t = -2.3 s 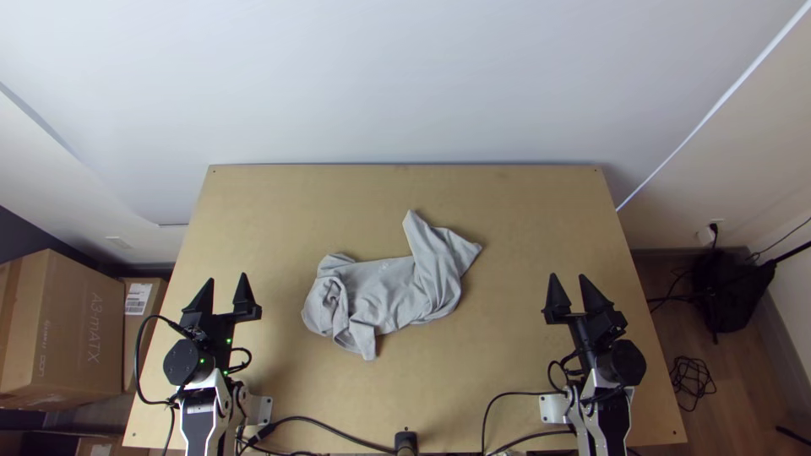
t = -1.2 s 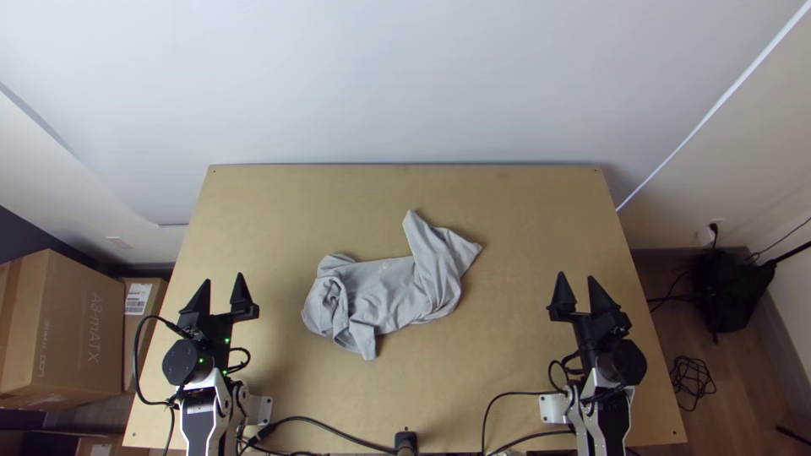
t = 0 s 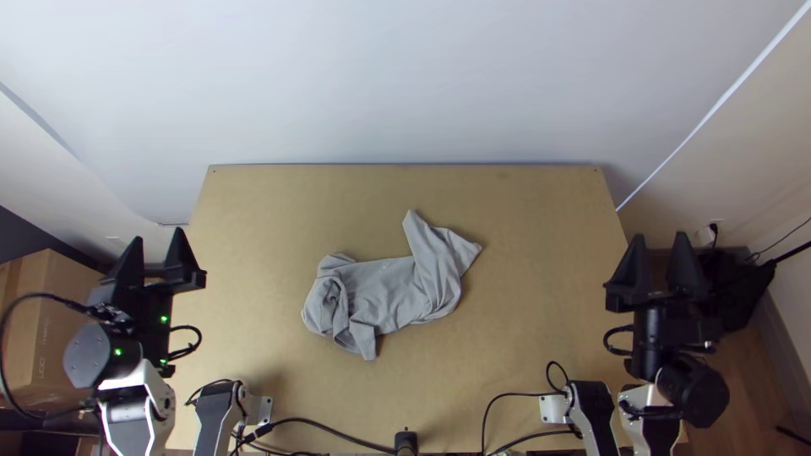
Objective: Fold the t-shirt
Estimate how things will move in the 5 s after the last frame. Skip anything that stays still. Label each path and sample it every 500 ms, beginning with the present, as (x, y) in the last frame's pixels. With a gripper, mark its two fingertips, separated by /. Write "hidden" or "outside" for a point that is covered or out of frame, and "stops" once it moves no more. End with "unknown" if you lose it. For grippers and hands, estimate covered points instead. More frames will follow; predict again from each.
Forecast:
gray t-shirt: (392, 286) (392, 286) (392, 286) (392, 286) (392, 286) (392, 286) (391, 286) (389, 285) (394, 284) (436, 278) (465, 274)
robot's left gripper: (145, 234)/(191, 226) (136, 221)/(181, 207) (145, 238)/(189, 222) (152, 241)/(195, 225) (152, 240)/(196, 225) (155, 239)/(199, 224) (156, 237)/(198, 222) (162, 233)/(205, 219) (197, 221)/(238, 214) (265, 223)/(301, 227) (325, 260)/(356, 278)
robot's right gripper: (636, 229)/(682, 227) (569, 158)/(611, 154) (471, 207)/(506, 205) (423, 291)/(455, 293) (394, 343)/(428, 342) (381, 338)/(413, 337) (369, 330)/(400, 329) (379, 292)/(409, 293) (429, 251)/(455, 259) (522, 220)/(542, 240) (565, 217)/(581, 242)

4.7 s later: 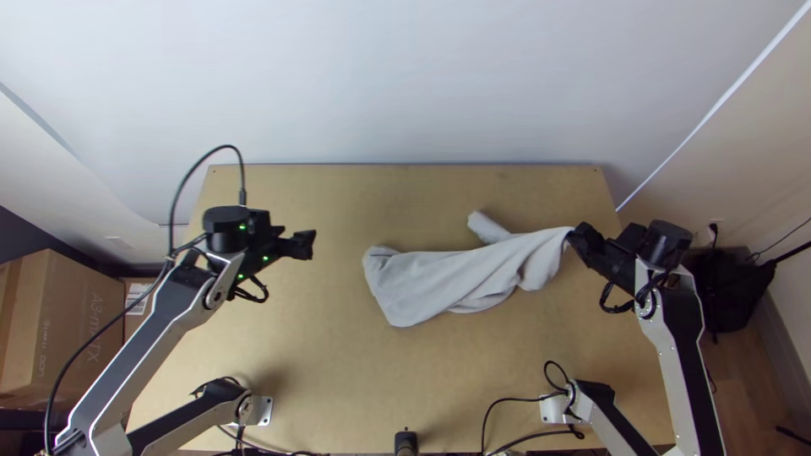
gray t-shirt: (460, 275) (468, 274) (466, 273) (465, 272) (468, 267) (460, 244) (433, 188) (406, 160) (400, 237) (397, 280) (393, 309)
robot's left gripper: (285, 229)/(320, 234) (342, 273)/(368, 299) (377, 290)/(394, 323) (403, 296)/(415, 330) (398, 277)/(415, 308) (339, 201)/(371, 225) (256, 123)/(307, 144) (111, 68)/(189, 94) (58, 142)/(125, 170) (251, 248)/(290, 262) (296, 222)/(327, 229)
robot's right gripper: (554, 218)/(571, 242) (560, 217)/(577, 242) (538, 213)/(560, 234) (536, 209)/(557, 230) (537, 209)/(557, 229) (539, 178)/(566, 193) (570, 72)/(610, 84) (661, 41)/(697, 53) (714, 98)/(740, 94) (507, 208)/(539, 212) (490, 193)/(515, 205)

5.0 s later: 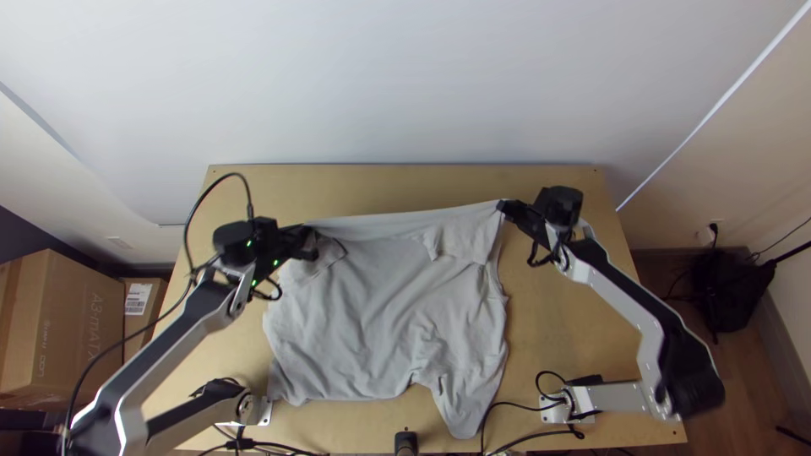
gray t-shirt: (393, 309) (399, 269) (399, 270) (399, 270) (399, 270) (399, 270) (399, 270) (399, 270) (399, 270) (400, 268) (404, 260)
robot's left gripper: (296, 222)/(327, 229) (311, 180)/(340, 182) (289, 157)/(317, 149) (255, 167)/(287, 159) (236, 205)/(271, 203) (226, 235)/(262, 236) (230, 263)/(268, 270) (242, 331)/(272, 350) (247, 348)/(271, 371) (263, 336)/(285, 359) (272, 330)/(294, 352)
robot's right gripper: (490, 193)/(515, 205) (486, 161)/(508, 176) (505, 152)/(524, 174) (538, 187)/(563, 209) (526, 284)/(555, 303) (501, 309)/(530, 321) (488, 311)/(517, 320) (491, 306)/(520, 313) (493, 301)/(523, 309) stops

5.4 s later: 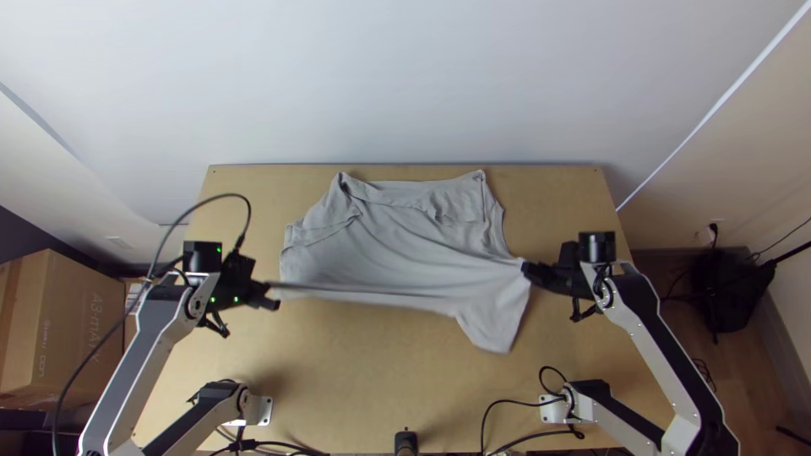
gray t-shirt: (408, 253) (399, 190) (427, 148) (424, 209) (424, 310) (418, 309) (411, 307) (405, 299) (402, 282) stops
robot's left gripper: (255, 283)/(287, 296) (210, 180)/(257, 185) (151, 78)/(151, 78) outside (131, 204)/(131, 204) (251, 240)/(251, 240) (269, 226)/(269, 226) (273, 196)/(273, 196) (278, 180)/(278, 180) (278, 188)/(282, 187) (267, 208)/(292, 201)
robot's right gripper: (510, 268)/(538, 279) (537, 149)/(572, 155) (617, 49)/(664, 57) outside (674, 161)/(714, 157) (525, 227)/(557, 229) (497, 213)/(525, 218) (484, 192)/(511, 198) (482, 176)/(507, 184) (484, 172)/(509, 183) (490, 184)/(517, 196)

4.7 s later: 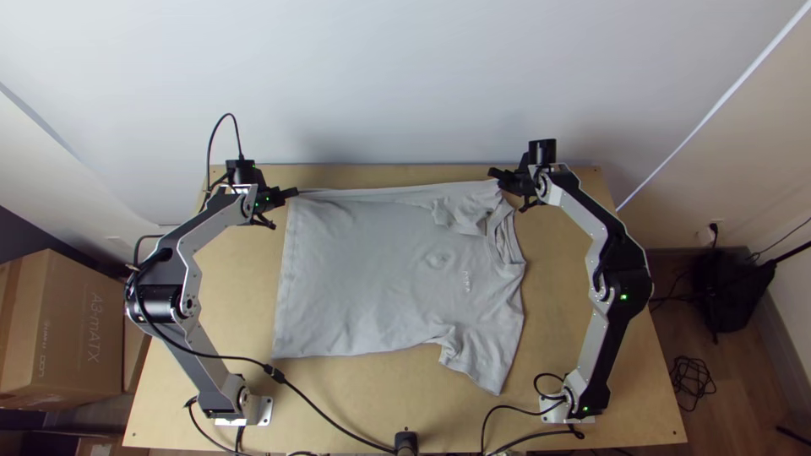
robot's left gripper: (267, 201)/(295, 193) (265, 214)/(294, 206) (272, 237)/(300, 228) (269, 251)/(296, 241) (235, 259)/(265, 247) (229, 259)/(260, 248) (228, 261)/(259, 249) (236, 301)/(270, 300) (244, 340)/(274, 354) (253, 354)/(282, 369) (267, 347)/(295, 362)
robot's right gripper: (486, 175)/(512, 186) (491, 195)/(518, 207) (490, 217)/(517, 228) (508, 220)/(534, 233) (536, 253)/(562, 271) (511, 318)/(537, 337) (497, 348)/(526, 362) (489, 348)/(517, 357) (488, 348)/(516, 357) (487, 342)/(515, 351) (486, 339)/(514, 348)

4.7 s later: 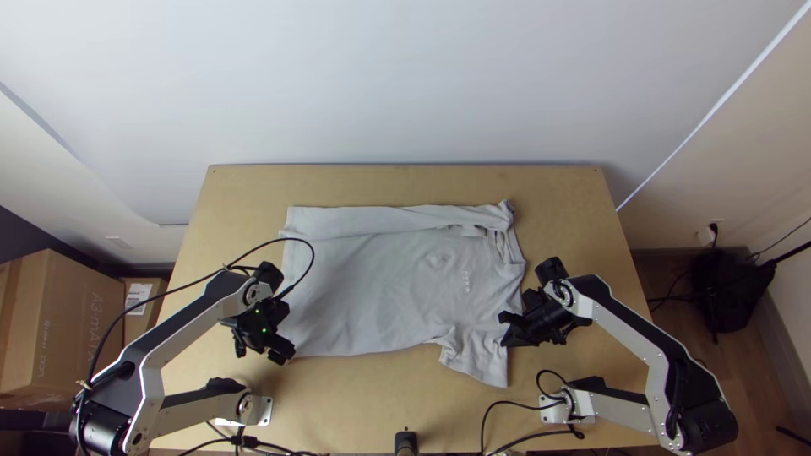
gray t-shirt: (402, 285) (403, 282) (403, 270) (399, 256) (397, 243) (397, 238) (398, 237) (398, 237) (398, 237) (389, 238) (368, 241)
robot's left gripper: (259, 353)/(288, 368) (267, 343)/(295, 356) (257, 315)/(286, 326) (258, 278)/(284, 285) (273, 236)/(277, 237) (286, 211)/(286, 211) (278, 214)/(306, 214) (271, 220)/(296, 213) (270, 228)/(292, 219) (288, 230)/(310, 222) (298, 238)/(320, 231)
robot's right gripper: (486, 340)/(514, 349) (489, 333)/(517, 344) (504, 293)/(531, 304) (500, 255)/(527, 265) (491, 212)/(516, 222) (484, 199)/(509, 210) (483, 197)/(507, 207) (503, 183)/(527, 196) (520, 152)/(527, 180) stops

